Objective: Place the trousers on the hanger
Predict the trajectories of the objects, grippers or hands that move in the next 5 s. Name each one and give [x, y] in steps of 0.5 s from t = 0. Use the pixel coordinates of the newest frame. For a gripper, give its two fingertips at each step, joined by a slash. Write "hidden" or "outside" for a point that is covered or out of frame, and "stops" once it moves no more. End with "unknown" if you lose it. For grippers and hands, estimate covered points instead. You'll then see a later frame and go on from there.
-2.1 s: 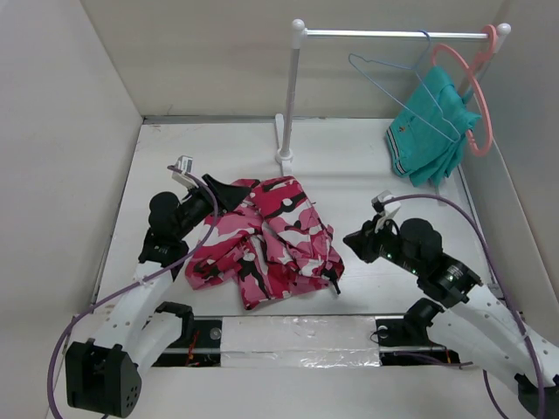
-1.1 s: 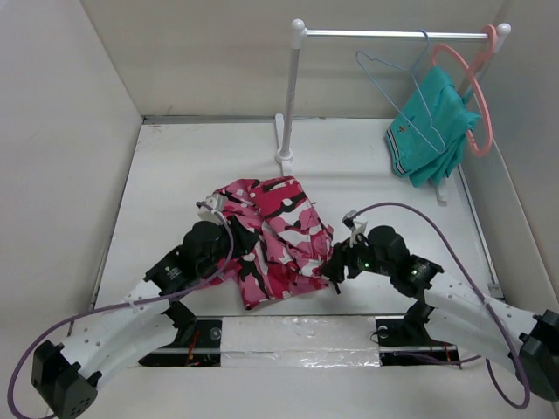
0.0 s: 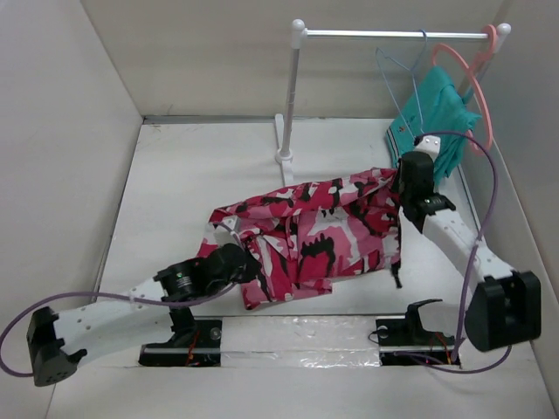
pink camouflage trousers: [306, 236] [307, 237] [307, 237] [307, 237] [317, 240] [344, 249] [359, 256] [362, 256] [362, 256] [366, 248] [362, 243]
robot's left gripper: [259, 264]/[261, 264] [263, 258]/[272, 258] [285, 248]/[296, 249] [271, 235]/[282, 236] [261, 228]/[271, 228] [260, 228]/[272, 228] [228, 248]/[243, 243] [225, 263]/[242, 250] [232, 261]/[248, 244] [248, 201]/[250, 200] [256, 195]/[259, 194]
robot's right gripper: [404, 175]/[405, 175] [400, 200]/[400, 200] [396, 234]/[413, 243] [382, 236]/[398, 243] [388, 239]/[388, 239] [464, 232]/[464, 232] [455, 222]/[472, 240] [353, 227]/[362, 224] [316, 247]/[332, 236] [322, 242]/[338, 234] [333, 236]/[349, 230]

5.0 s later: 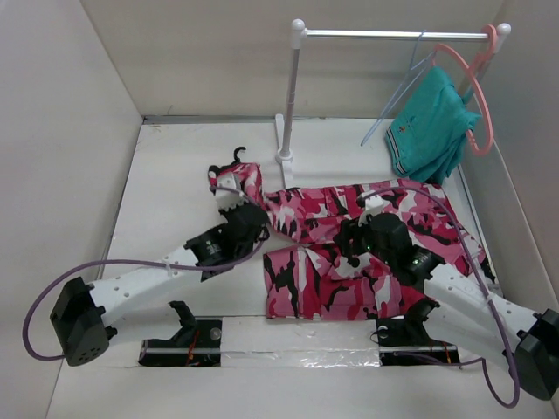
pink camouflage trousers: [362, 243] [357, 243] [355, 243] [355, 243] [355, 243] [355, 243] [352, 243] [341, 243] [340, 242] [339, 239] [337, 232]
robot's left gripper: [257, 205]/[259, 204] [248, 228]/[270, 221] [208, 163]/[217, 156] [225, 172]/[234, 170] [238, 175]/[248, 175] [244, 173]/[246, 173] [172, 152]/[174, 151] [122, 209]/[130, 191] [158, 208]/[171, 195] [166, 199]/[170, 195] [176, 170]/[177, 168]
robot's right gripper: [334, 236]/[350, 230] [342, 241]/[349, 238] [344, 239]/[344, 239] [342, 243]/[345, 242] [339, 248]/[346, 244] [338, 248]/[346, 243] [333, 246]/[341, 242] [331, 245]/[339, 241] [333, 240]/[336, 238] [332, 240]/[343, 234] [355, 215]/[355, 215]

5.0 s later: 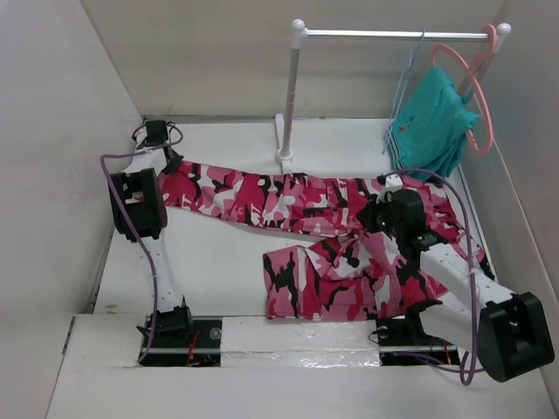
robot's left gripper: [176, 170]/[177, 168] [167, 168]/[173, 162] [214, 148]/[216, 147] [212, 149]/[215, 148] [209, 150]/[212, 148] [225, 157]/[228, 155] [232, 161]/[235, 159] stops
robot's right gripper: [355, 215]/[355, 214] [290, 259]/[290, 259] [264, 296]/[273, 285] [275, 285]/[275, 285] [325, 242]/[325, 242] [369, 244]/[386, 246] [319, 249]/[320, 249] [309, 278]/[314, 272] [315, 270]/[321, 263] [317, 269]/[319, 266] [332, 219]/[332, 219]

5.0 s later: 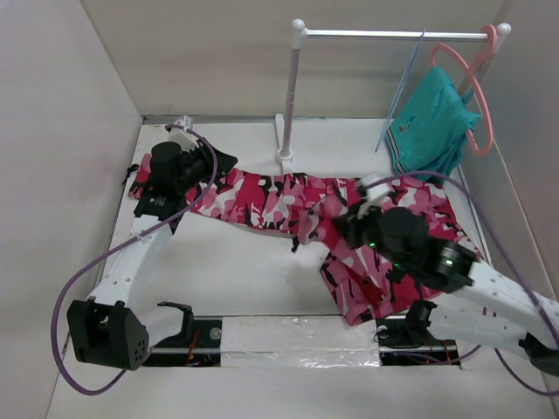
pink camouflage trousers: [341, 224] [341, 226] [339, 228] [335, 233] [335, 233] [335, 233] [335, 233] [335, 233] [330, 232] [324, 232] [321, 232]
robot's left gripper: [233, 160]/[236, 159] [222, 161]/[227, 159] [233, 128]/[238, 126] [226, 157]/[233, 154] [261, 180]/[269, 179] [273, 257]/[285, 258] [268, 261]/[286, 262] [268, 244]/[270, 244] [178, 186]/[181, 184] [134, 203]/[136, 201] [134, 205]/[136, 203]
robot's right gripper: [333, 218]/[333, 218] [326, 271]/[326, 271] [274, 253]/[274, 253] [308, 277]/[308, 277] [303, 264]/[309, 258] [328, 253]/[328, 253] [334, 267]/[335, 266] [337, 266]/[338, 266] [331, 264]/[332, 263] [329, 260]/[329, 260] [377, 227]/[377, 227]

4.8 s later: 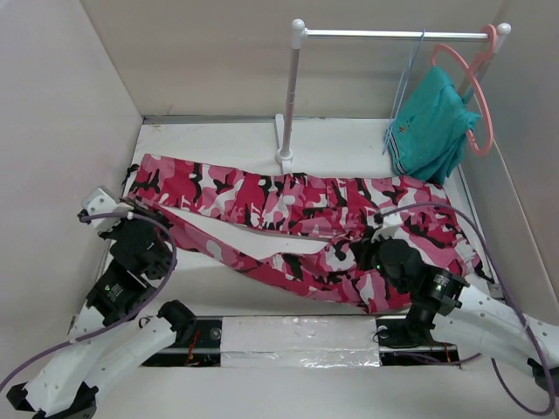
pink camouflage trousers: [321, 231] [321, 233] [318, 233] [317, 233] [317, 233] [319, 232] [313, 221] [306, 209] [304, 202] stops
pink hanger with teal garment: [438, 120] [438, 120] [438, 120] [438, 120] [438, 120] [438, 120] [438, 120] [438, 120] [435, 114] [430, 109] [427, 115]
robot's left gripper: [126, 199]/[129, 197] [115, 203]/[118, 200] [150, 175]/[153, 173] [126, 187]/[129, 185] [124, 190]/[126, 188] [122, 187]/[125, 185] [136, 181]/[138, 179] [121, 171]/[123, 169] [114, 153]/[116, 151] [124, 150]/[125, 148] [118, 156]/[135, 139]
robot's right gripper: [348, 243]/[348, 243] [386, 225]/[400, 228] [446, 243]/[446, 243] [449, 261]/[454, 274] [451, 275]/[452, 276] [474, 254]/[474, 254] [482, 232]/[482, 232] [464, 195]/[464, 195] [462, 180]/[462, 180] [452, 183]/[452, 183] [450, 164]/[472, 183]

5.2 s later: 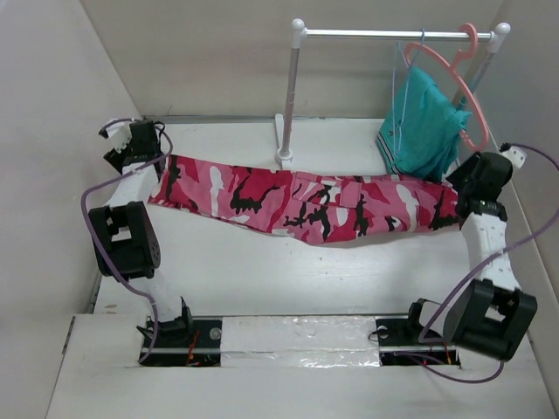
pink camouflage trousers: [303, 202] [303, 202] [303, 202] [305, 202] [307, 202] [318, 202] [309, 225] [301, 229] [297, 228] [280, 223] [260, 218]
robot's left gripper: [124, 172]/[137, 159] [151, 210]/[167, 193] [161, 201]/[166, 194] [159, 196]/[160, 194] [155, 189]/[156, 188] [145, 188]/[147, 187] [136, 231]/[144, 219] [192, 179]/[194, 177] [262, 220]/[264, 219] [285, 250]/[287, 250] [288, 251]/[290, 251]
robot's right gripper: [458, 172]/[468, 180] [434, 198]/[442, 203] [423, 206]/[431, 211] [439, 218]/[455, 235] [439, 225]/[439, 225] [467, 215]/[467, 215] [461, 238]/[473, 261] [454, 242]/[465, 266] [454, 228]/[454, 229] [398, 193]/[398, 193] [352, 165]/[352, 165]

